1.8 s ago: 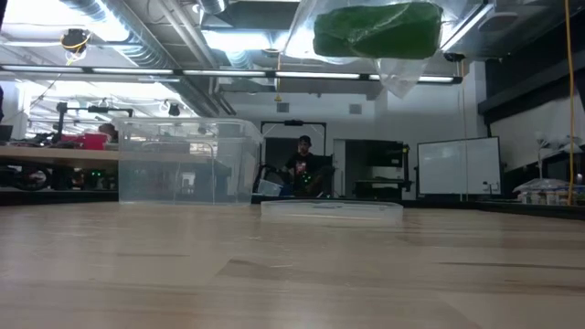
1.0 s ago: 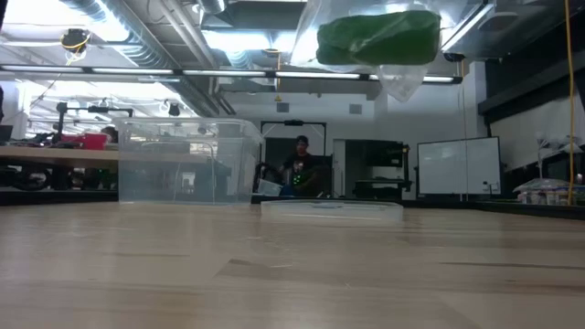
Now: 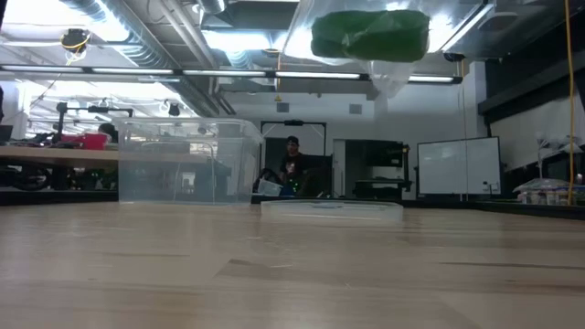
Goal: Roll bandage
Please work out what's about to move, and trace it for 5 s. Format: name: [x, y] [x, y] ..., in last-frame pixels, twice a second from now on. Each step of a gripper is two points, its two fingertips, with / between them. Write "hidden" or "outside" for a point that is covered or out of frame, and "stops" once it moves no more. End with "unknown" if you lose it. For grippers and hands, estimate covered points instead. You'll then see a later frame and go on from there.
green rolled bandage: [370, 36] [387, 2] [407, 0] [410, 1] [405, 1] [373, 12] [306, 40] [239, 68] [207, 107] [198, 153] [192, 176]
clear zip bag: [370, 18] [377, 0] [402, 0] [399, 0] [392, 0] [363, 9] [300, 31] [237, 53] [207, 91] [199, 139] [193, 163]
robot's left gripper: outside outside outside outside outside outside outside [229, 32]/[229, 32] [204, 74]/[204, 74] [194, 131]/[194, 131] [193, 140]/[197, 145]

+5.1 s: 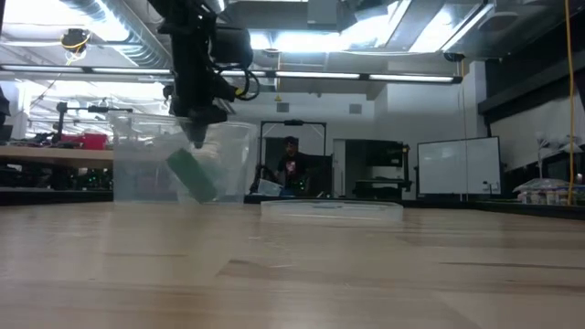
clear zip bag: [193, 164] [193, 163] [188, 164] [181, 167] stops
robot's left gripper: [193, 140]/[198, 145] [230, 131]/[238, 135] [269, 93]/[277, 95] [236, 25]/[243, 14] [251, 74]/[258, 60] [314, 139]/[326, 134] [305, 158]/[315, 162] [285, 179]/[288, 179] [281, 184]/[281, 184] [289, 210]/[289, 210] [298, 215]/[298, 215]
robot's right gripper: outside outside outside [449, 30]/[450, 32] [460, 92]/[462, 93] [432, 128]/[435, 131] [411, 174]/[415, 177] [413, 196]/[418, 200] [411, 192]/[417, 196] [413, 193]/[418, 197] [423, 207]/[429, 211]

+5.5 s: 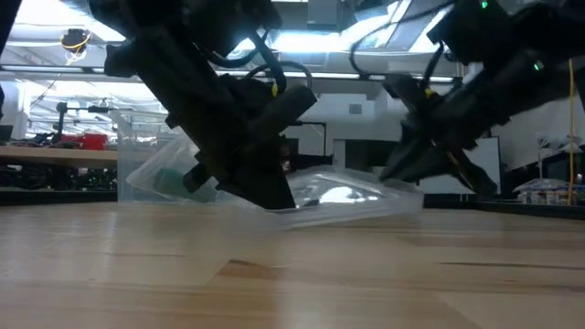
clear lid with black handle: [320, 200] [319, 214] [320, 216] [321, 216] [320, 216] [321, 215] [324, 214] [331, 186] [322, 147] [327, 132] [342, 135]
robot's left gripper: [293, 224]/[294, 224] [296, 221]/[296, 221] [314, 196]/[314, 196] [249, 167]/[249, 167] [202, 198]/[202, 198] [219, 217]/[219, 217] [230, 210]/[230, 210] [243, 167]/[243, 167] [274, 133]/[274, 133] [304, 110]/[304, 110] [325, 86]/[325, 86]
robot's right gripper: [381, 172]/[386, 178] [344, 68]/[347, 79] [375, 130]/[379, 136] [418, 183]/[423, 186] [394, 204]/[399, 207] [392, 205]/[397, 209] [395, 208]/[400, 211] [399, 210]/[404, 214] [393, 204]/[398, 209] [363, 167]/[367, 173] [357, 163]/[361, 169]

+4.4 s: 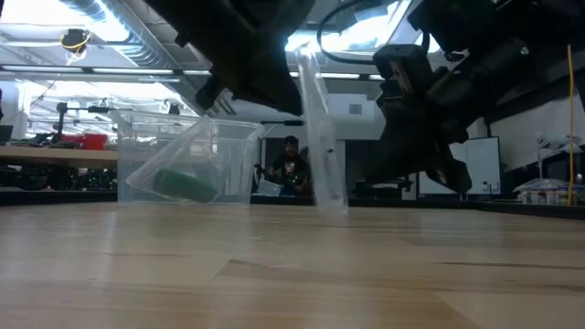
clear lid with black handle: [323, 131] [342, 136] [344, 128] [351, 129] [303, 126] [313, 129] [312, 129] [312, 128] [310, 128] [258, 157] [214, 202]
robot's left gripper: [304, 111]/[304, 111] [321, 91]/[321, 91] [339, 68]/[339, 68] [359, 71]/[359, 71] [367, 68]/[367, 68] [366, 71]/[366, 71] [373, 57]/[373, 57] [372, 52]/[372, 52] [367, 51]/[374, 45] [346, 68]/[356, 62] [343, 73]/[353, 67]
robot's right gripper: [361, 164]/[365, 170] [358, 164]/[362, 171] [343, 140]/[346, 148] [345, 131]/[349, 139] [347, 128]/[351, 136] [347, 126]/[351, 135] [351, 123]/[354, 132] stops

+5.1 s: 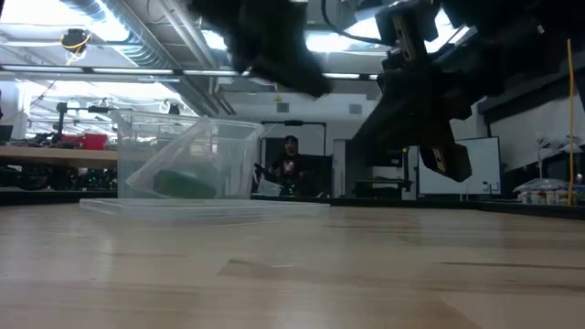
clear lid with black handle: [206, 211] [206, 211] [206, 211] [207, 211] [217, 215] [238, 224] [245, 230] [233, 233] [233, 229] [219, 226] [207, 224]
robot's left gripper: [328, 88]/[338, 84] [210, 158]/[215, 161] [162, 183]/[168, 190] [165, 183]/[174, 189] [183, 199]/[192, 204] [171, 209]/[180, 214] [184, 217]/[196, 218] [169, 227]/[181, 229] [163, 228]/[176, 230] [157, 228]/[169, 231] [142, 229]/[154, 232]
robot's right gripper: [351, 129]/[355, 138] [372, 169]/[377, 176] [376, 175]/[381, 181] [375, 175]/[380, 181] [377, 176]/[382, 182] [424, 198]/[430, 204] [415, 226]/[422, 232] [391, 202]/[397, 209] [376, 189]/[382, 195] [366, 176]/[371, 182] [370, 178]/[375, 185]

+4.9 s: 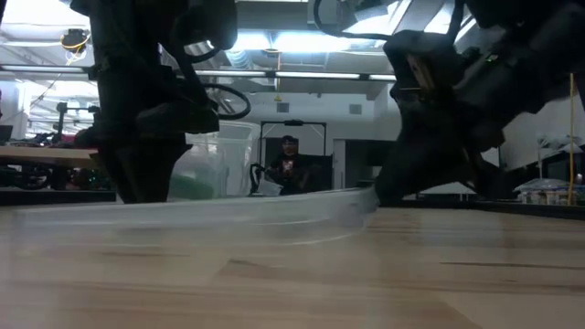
clear lid with black handle: [207, 221] [210, 234] [215, 236] [206, 238] [192, 235] [178, 228] [372, 225] [516, 235] [558, 252] stops
robot's left gripper: [141, 228]/[153, 232] [142, 229]/[153, 232] [149, 231]/[161, 233] [145, 233]/[157, 235] [135, 234]/[147, 236] [129, 228]/[140, 230] [115, 225]/[126, 228] [115, 224]/[126, 227] [118, 225]/[129, 227] [120, 225]/[131, 227] [199, 211]/[206, 206]
robot's right gripper: [368, 177]/[373, 183] [408, 213]/[413, 218] [407, 225]/[413, 231] [376, 209]/[381, 213] [363, 191]/[368, 195] [354, 183]/[358, 187] [263, 34]/[266, 45] [278, 77]/[282, 87] [285, 76]/[289, 85] [324, 95]/[327, 102] [485, 75]/[485, 81]

